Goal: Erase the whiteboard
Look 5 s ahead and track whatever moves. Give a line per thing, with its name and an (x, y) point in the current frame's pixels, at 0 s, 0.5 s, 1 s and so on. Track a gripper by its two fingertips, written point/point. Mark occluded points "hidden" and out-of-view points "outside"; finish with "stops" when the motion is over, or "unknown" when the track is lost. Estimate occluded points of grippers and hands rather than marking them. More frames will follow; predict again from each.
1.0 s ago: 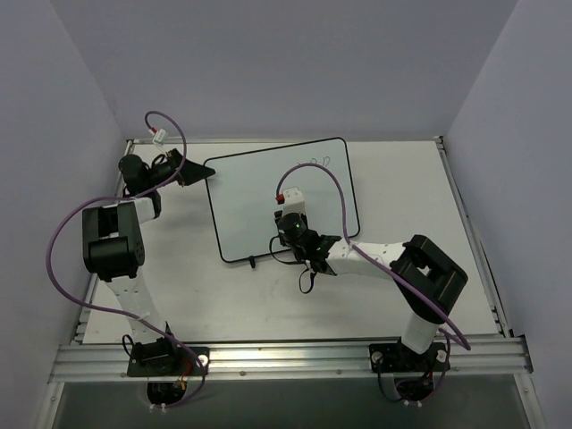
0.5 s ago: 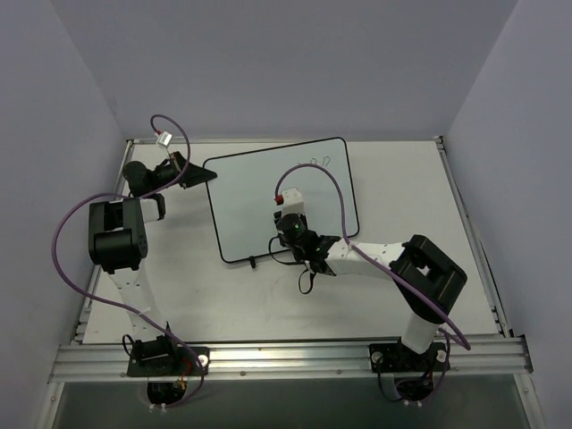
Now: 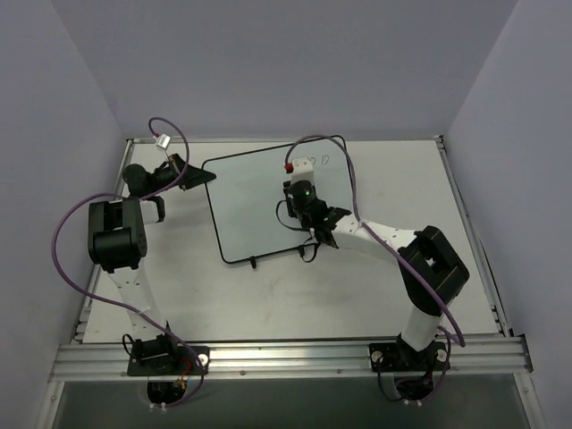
robot's right gripper: (293, 199)/(298, 197) (293, 173)/(298, 172) (332, 159)/(337, 158) (310, 160)/(315, 159) (303, 164)/(308, 163) (332, 170)/(337, 170) (329, 217)/(334, 217) (304, 160)/(309, 159) (276, 173)/(280, 171) (296, 164)/(301, 163) (251, 207)/(256, 205)

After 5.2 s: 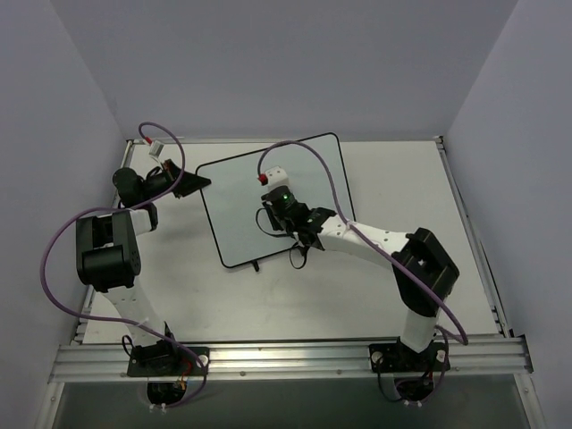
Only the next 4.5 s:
blue eraser: hidden hidden hidden (310, 213) hidden hidden (375, 238) stops
robot's left gripper: (209, 179)/(209, 180) (207, 180)/(207, 180) (206, 181)/(206, 181) (206, 181)/(206, 181) (203, 181)/(204, 181) (192, 173)/(196, 176) (184, 167)/(195, 175) (146, 152)/(170, 152) (93, 174)/(132, 161) (97, 245)/(137, 235)
robot's right gripper: (276, 213)/(281, 211) (318, 215)/(323, 214) (329, 211)/(334, 210) (312, 218)/(317, 217) (370, 209)/(375, 211) (377, 233)/(381, 235) (374, 237)/(379, 238) (366, 237)/(385, 241) (366, 197)/(401, 202) (418, 195)/(460, 204)

